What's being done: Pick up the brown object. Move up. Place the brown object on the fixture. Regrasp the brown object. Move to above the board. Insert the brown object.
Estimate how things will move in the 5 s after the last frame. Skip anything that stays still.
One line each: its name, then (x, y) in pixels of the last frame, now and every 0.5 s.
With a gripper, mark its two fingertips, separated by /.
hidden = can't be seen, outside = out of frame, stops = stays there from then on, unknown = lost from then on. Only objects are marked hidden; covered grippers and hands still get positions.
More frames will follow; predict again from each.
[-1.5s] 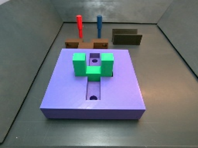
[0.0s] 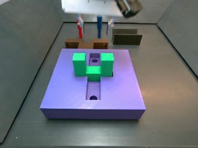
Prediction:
brown T-shaped block: (86, 45) (86, 45) (86, 45) (86, 45) (86, 45) (86, 45) (86, 45) (86, 45) (84, 44) (83, 43) (83, 42)
gripper: (107, 35)/(84, 33) (103, 46)/(82, 44) (101, 47)/(79, 45) (98, 48)/(77, 48) (97, 51)/(76, 50) (96, 52)/(75, 51) (95, 55)/(74, 53) (89, 55)/(80, 54) (86, 55)/(77, 54) stops

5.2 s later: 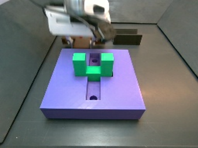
brown T-shaped block: (83, 41) (93, 32) (104, 23) (115, 16) (127, 13) (132, 14) (133, 17) (134, 21) (135, 25) (134, 28) (133, 29)
gripper: (86, 49)/(76, 49) (90, 41)/(80, 41) (107, 27)/(96, 27) (121, 16)/(109, 15) (133, 10)/(120, 10) (139, 11)/(126, 11) (140, 12)/(129, 13) (144, 17)/(134, 17) (142, 21)/(132, 22) (142, 26)/(132, 26) (140, 29)/(131, 29)

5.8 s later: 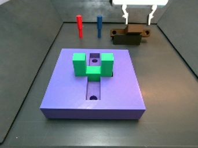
gripper: (148, 24)/(127, 24) (155, 14)/(133, 14) (157, 9)/(135, 9) (154, 8)/(133, 8) (149, 9)/(128, 8) (148, 11)/(127, 11) (147, 18)/(126, 20) (144, 21)/(124, 23) (144, 23)/(124, 25) (142, 27)/(122, 29) (142, 29)/(123, 30)

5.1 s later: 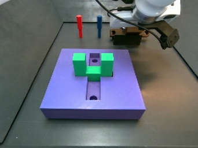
brown T-shaped block: (131, 32) (131, 32) (130, 32) (130, 31) (130, 30) (132, 24) (134, 15) hidden hidden (99, 0) (97, 0)
gripper: (143, 29)/(123, 30) (142, 29)/(123, 30) (138, 29)/(126, 30) (136, 29)/(127, 30) (138, 29)/(128, 29) (137, 28)/(128, 29) outside outside outside outside outside

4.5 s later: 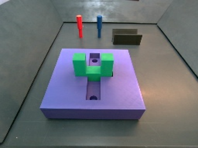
brown T-shaped block: (99, 0) (97, 0) (97, 0) (94, 0) (96, 4) (95, 7) (90, 20) (89, 25) (90, 28) (96, 32) (96, 40)
gripper: outside outside outside outside outside outside outside (92, 3)/outside (93, 0)/outside (97, 2)/outside (94, 13)/(94, 6)

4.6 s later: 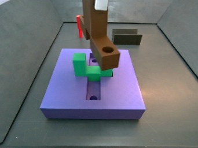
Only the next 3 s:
brown T-shaped block: (97, 33) (95, 41) (93, 49) (92, 57) (91, 64) (91, 68) (92, 69)
gripper: (97, 4)/outside (94, 15)/(94, 8) (93, 31)/(95, 24) (93, 42)/(94, 35) (90, 49)/(91, 41) (90, 53)/(91, 45) (90, 54)/(91, 46)

